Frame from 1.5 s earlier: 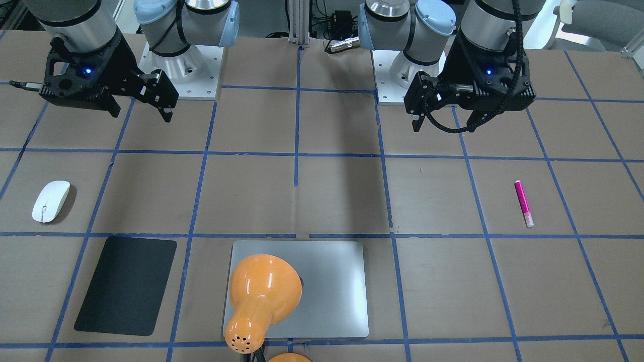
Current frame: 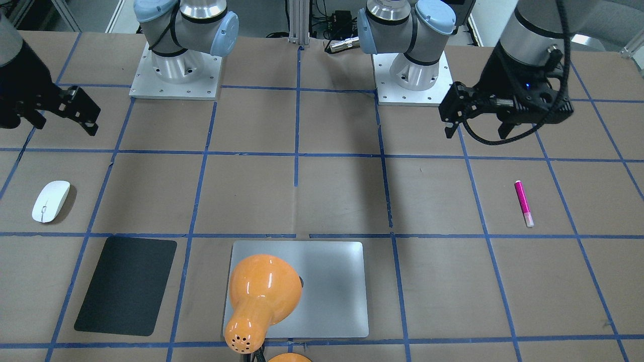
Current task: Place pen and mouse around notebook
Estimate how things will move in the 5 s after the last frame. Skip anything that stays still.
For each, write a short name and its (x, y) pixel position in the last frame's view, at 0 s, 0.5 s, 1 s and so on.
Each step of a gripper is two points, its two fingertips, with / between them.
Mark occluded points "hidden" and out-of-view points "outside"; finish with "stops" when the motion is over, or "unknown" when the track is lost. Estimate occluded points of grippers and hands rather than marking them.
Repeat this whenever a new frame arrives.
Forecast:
pink pen: (523, 203) (523, 203) (523, 203) (523, 203) (523, 203) (517, 202) (511, 200) (475, 194) (398, 183) (339, 178) (307, 178)
white computer mouse: (51, 201) (51, 201) (51, 201) (51, 201) (51, 201) (51, 201) (51, 201) (46, 200) (38, 204) (55, 228) (78, 252)
robot's left gripper: (524, 144)/(477, 144) (563, 177)/(523, 173) (542, 201)/(508, 199) (538, 208)/(507, 207) (525, 211)/(514, 211) (520, 208)/(513, 208) (514, 206)/(508, 207) (468, 197)/(463, 199) (406, 188)/(402, 191) (344, 177)/(341, 182) (310, 179)/(309, 184)
robot's right gripper: (77, 146)/(29, 142) (53, 168)/(9, 165) (59, 183)/(21, 179) (61, 193)/(26, 189) (67, 199)/(33, 196) (71, 200)/(38, 197) (69, 201)/(42, 198) (63, 198)/(40, 196) (56, 200)/(32, 198) (73, 224)/(46, 223) (106, 252)/(78, 252)

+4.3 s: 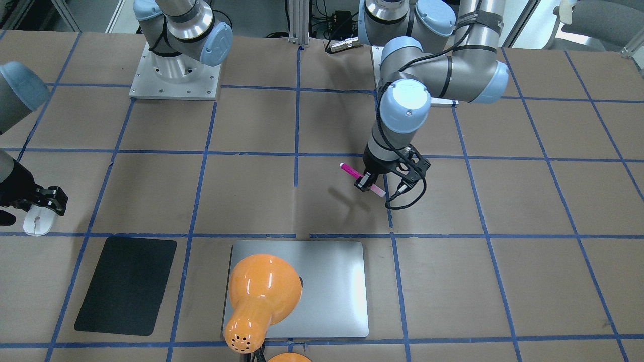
pink pen: (362, 179) (314, 176) (305, 181) (300, 187) (296, 192) stops
white computer mouse: (42, 214) (70, 243) (86, 262) (100, 281) (113, 296) (117, 295) stops
robot's left gripper: (371, 182)/(367, 187) (320, 175)/(318, 181) (304, 186)/(303, 191) (303, 191)/(301, 196) (309, 191)/(304, 205) (343, 184)/(320, 209) (378, 171)/(338, 180) (409, 154)/(364, 152) (438, 134)/(391, 133) stops
robot's right gripper: (63, 211)/(37, 210) (91, 238)/(64, 237) (120, 270)/(93, 270) (128, 292)/(102, 292) (132, 292)/(106, 292) (135, 291)/(109, 290) (137, 291)/(107, 290) (139, 276)/(97, 273) (148, 219)/(103, 213) (150, 157)/(103, 150) (156, 128)/(108, 121)

